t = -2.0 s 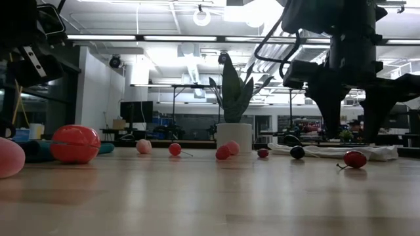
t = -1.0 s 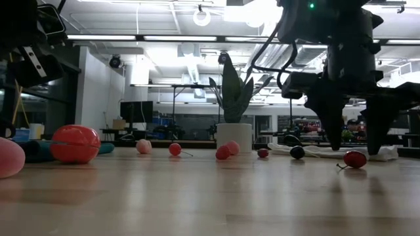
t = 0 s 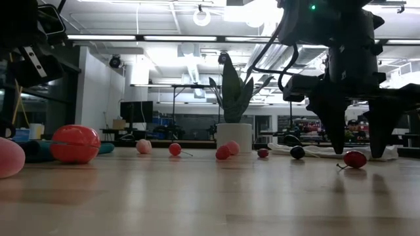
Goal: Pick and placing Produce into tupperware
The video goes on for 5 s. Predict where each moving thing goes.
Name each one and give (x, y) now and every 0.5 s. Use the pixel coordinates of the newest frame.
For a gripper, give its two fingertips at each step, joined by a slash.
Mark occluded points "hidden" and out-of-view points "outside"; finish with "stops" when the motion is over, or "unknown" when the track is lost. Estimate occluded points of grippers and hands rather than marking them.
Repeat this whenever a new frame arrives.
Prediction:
red cherry with stem: (355, 159) (355, 159) (355, 159) (355, 159) (355, 159) (355, 159) (356, 159) (360, 156) (357, 138) (343, 104) (329, 70)
robot's right gripper: (341, 154)/(375, 158) (336, 157)/(370, 160) (339, 157)/(373, 160) (338, 157)/(371, 160) (336, 165)/(371, 168) (340, 166)/(371, 169) (347, 166)/(370, 168) (353, 165)/(372, 167) (346, 145)/(362, 145) (327, 117)/(343, 119) (324, 80)/(339, 81)

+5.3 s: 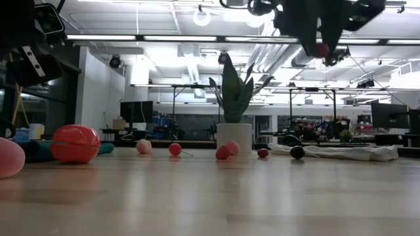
robot's left gripper: outside outside outside outside outside outside outside outside (40, 5)/(40, 5) (44, 8)/(44, 7) (44, 7)/(44, 7)
robot's right gripper: (313, 56)/(327, 58) (313, 15)/(326, 18) outside/(319, 0) outside outside outside outside outside outside outside outside

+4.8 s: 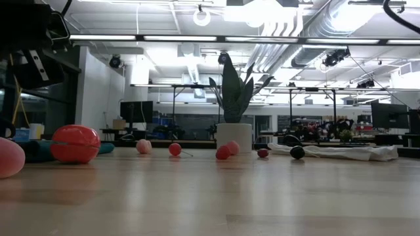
robot's right gripper: outside outside outside outside outside outside outside outside outside (385, 29)/(407, 33) (351, 47)/(369, 52)

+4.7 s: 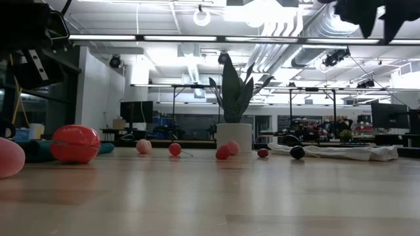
robot's left gripper: (42, 6)/(42, 6) (42, 6)/(42, 6) (42, 6)/(42, 6) (44, 7)/(44, 7) (45, 8)/(45, 8) (45, 8)/(45, 8) (46, 8)/(46, 8) (60, 17)/(60, 17) (84, 49)/(84, 49) (88, 67)/(88, 67) (88, 67)/(88, 66)
robot's right gripper: (368, 38)/(388, 42) (342, 56)/(359, 60) (307, 64)/(320, 67) (291, 81)/(303, 83) (280, 83)/(292, 86) (280, 100)/(292, 102) (289, 111)/(298, 112) (293, 126)/(303, 127) (289, 128)/(300, 129) (286, 134)/(297, 135) (290, 137)/(301, 138)

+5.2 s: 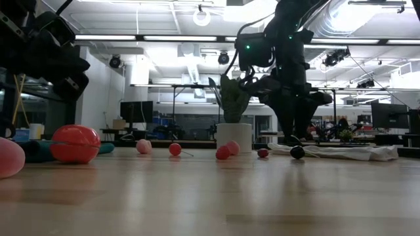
black cherry with stem: (297, 152) (297, 152) (297, 152) (297, 152) (297, 152) (297, 152) (297, 152) (298, 143) (299, 127) (300, 111) (305, 93)
robot's right gripper: (290, 137)/(301, 138) (290, 137)/(300, 138) (294, 145)/(302, 146) (293, 151)/(300, 151) (297, 157)/(303, 157) (296, 158)/(303, 157) (297, 157)/(302, 157) (300, 153)/(304, 153) (298, 136)/(303, 137) (298, 117)/(304, 119) (304, 96)/(311, 99)

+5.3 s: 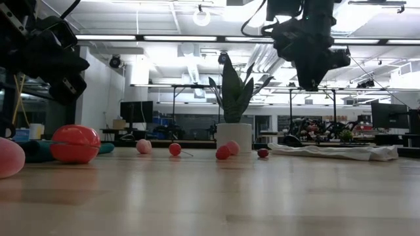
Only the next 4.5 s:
black cherry with stem: (308, 83) (325, 76) (341, 69) (360, 63) (385, 56) hidden hidden hidden hidden hidden
robot's right gripper: (305, 87)/(312, 90) (314, 84)/(321, 87) (330, 77)/(338, 81) (356, 68)/(366, 72) (387, 60)/(399, 63) outside outside outside outside outside

